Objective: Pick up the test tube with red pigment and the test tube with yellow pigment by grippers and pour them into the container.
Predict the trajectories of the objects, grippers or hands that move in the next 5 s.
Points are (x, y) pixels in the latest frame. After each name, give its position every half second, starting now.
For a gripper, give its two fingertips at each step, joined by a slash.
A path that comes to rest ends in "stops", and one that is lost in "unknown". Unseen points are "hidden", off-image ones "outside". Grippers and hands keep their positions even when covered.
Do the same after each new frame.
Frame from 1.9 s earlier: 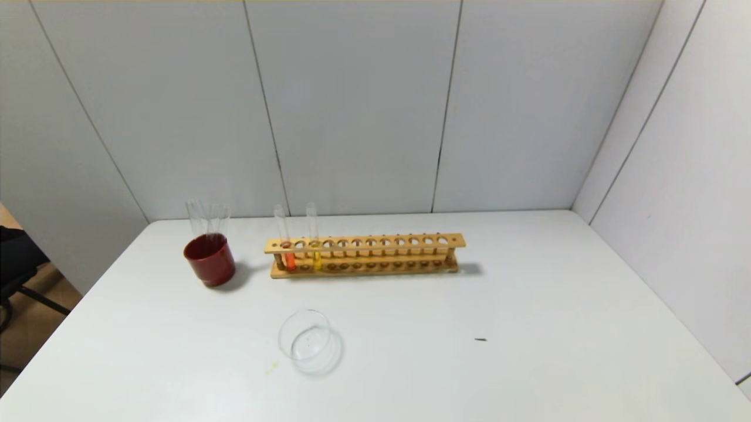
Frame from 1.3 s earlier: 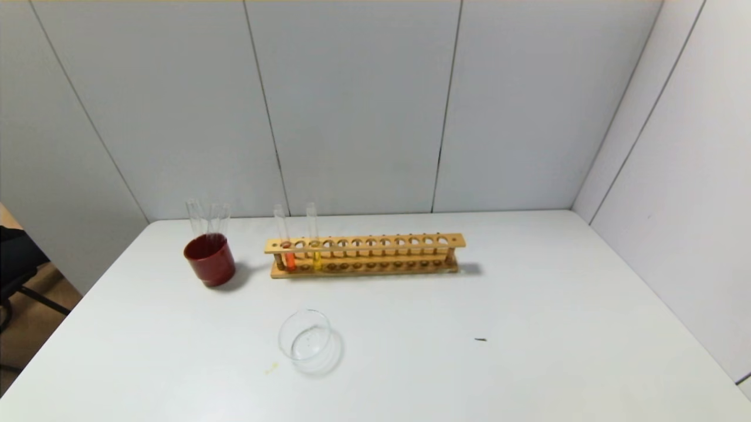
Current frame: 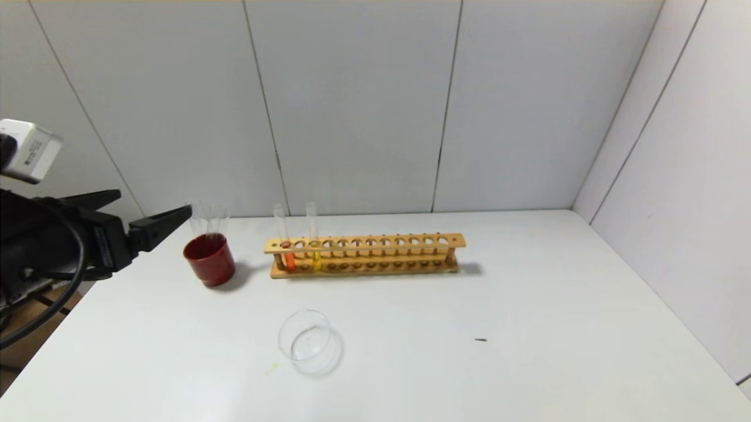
robot's left gripper: (118, 191)/(184, 203) (185, 198)/(239, 206) (223, 213)/(273, 220) (241, 221)/(288, 228) (248, 224)/(294, 230) (250, 214)/(295, 220) (253, 212)/(298, 218) (258, 215)/(302, 221) (273, 218)/(291, 220) (279, 218)/(285, 219) (275, 213)/(282, 214)

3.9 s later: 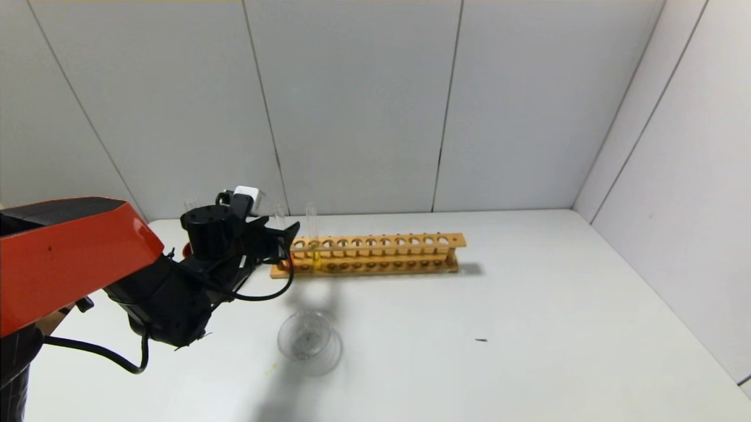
test tube with red pigment: (285, 238) (283, 234) (280, 230) (277, 224) (273, 213) (266, 197) (246, 201) (224, 233) (212, 270) (213, 299) (215, 321)
robot's left gripper: (268, 217)/(296, 221) (279, 218)/(285, 219) (277, 216)/(284, 217) (268, 202)/(275, 203) (264, 191)/(272, 192) (259, 169)/(267, 169) (242, 173)/(251, 174) (222, 209)/(231, 212) (222, 244)/(230, 249) (231, 269)/(238, 276) (243, 292)/(249, 300)

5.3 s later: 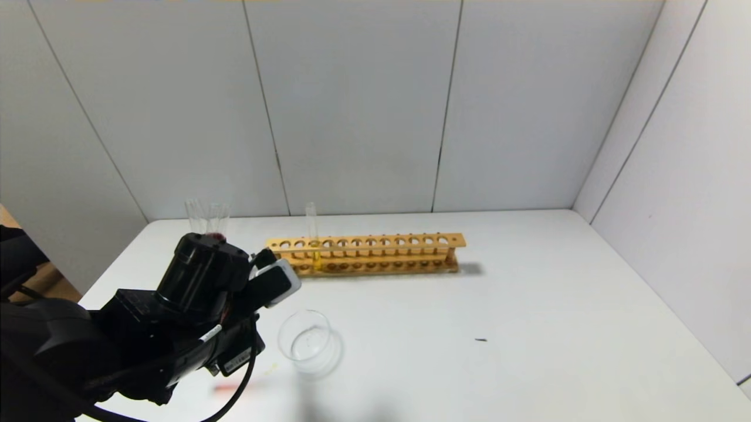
test tube with red pigment: (216, 331) (219, 339) (226, 337) (239, 332) (241, 333) (228, 340) (228, 340) (227, 336) (227, 331) (228, 324) (231, 315)
robot's left gripper: (250, 301)/(255, 309) (250, 316)/(253, 326) (253, 320)/(255, 330) (270, 308)/(273, 317) (266, 313)/(269, 322) (257, 321)/(259, 330) (256, 322)/(258, 332) (257, 318)/(258, 328) (257, 318)/(258, 328) (259, 317)/(259, 327) (261, 304)/(260, 314)

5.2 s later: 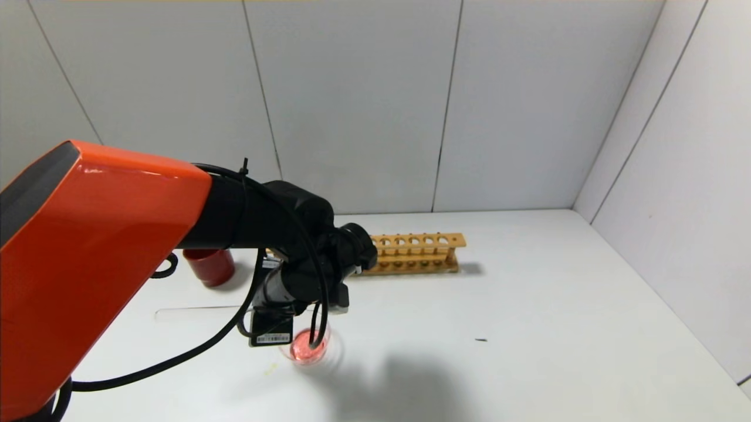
test tube with red pigment: (232, 312) (237, 312) (241, 313) (236, 314) (213, 318) (193, 309) (181, 278) (173, 249) (179, 231) (186, 213) (191, 207)
robot's left gripper: (265, 302)/(265, 312) (264, 307)/(263, 317) (271, 311)/(270, 321) (271, 313)/(270, 323) (262, 310)/(261, 321) (242, 303)/(244, 313) (220, 278)/(227, 286) (172, 202)/(182, 205) (147, 165)/(158, 165) (165, 166)/(174, 166) (178, 183)/(186, 182)

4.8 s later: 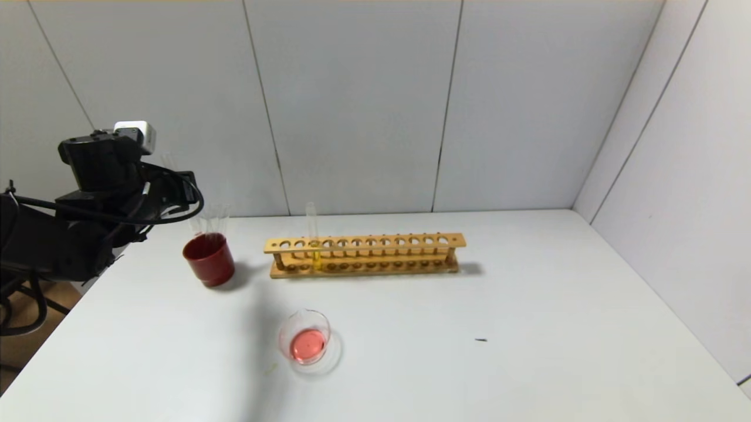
test tube with red pigment: (190, 203) (192, 214) (193, 226) (196, 236) stops
robot's left gripper: (173, 172)/(182, 171) (181, 196)/(189, 195) (182, 204)/(190, 203) (174, 209)/(199, 207) (155, 196)/(209, 193) (157, 175)/(217, 174) (181, 160)/(251, 162) (230, 188)/(299, 189) (273, 212)/(333, 216) (290, 228)/(344, 233) (290, 226)/(340, 231)

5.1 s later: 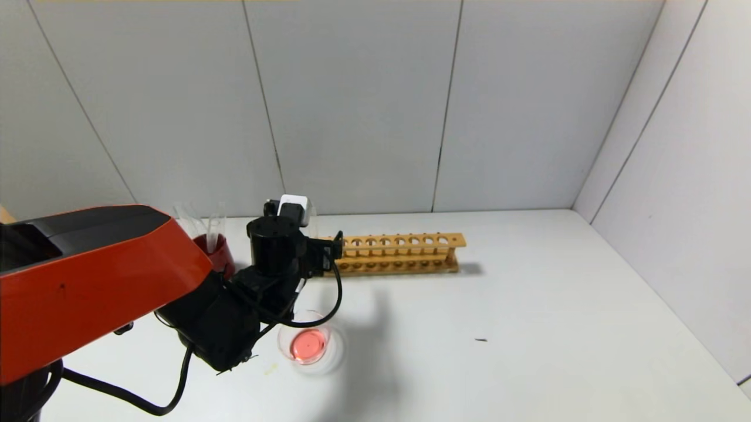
test tube with yellow pigment: (315, 237) (315, 237) (315, 237) (315, 237) (314, 237) (313, 236) (313, 236) (312, 230) (309, 213) (305, 197) (294, 190)
robot's left gripper: (290, 227)/(340, 231) (293, 226)/(342, 230) (288, 218)/(336, 221) (288, 217)/(335, 220) (292, 217)/(335, 220) (308, 219)/(319, 219) (309, 219)/(317, 220) (308, 215)/(316, 216) (305, 197)/(313, 197) (303, 175)/(311, 175) (296, 162)/(305, 162)

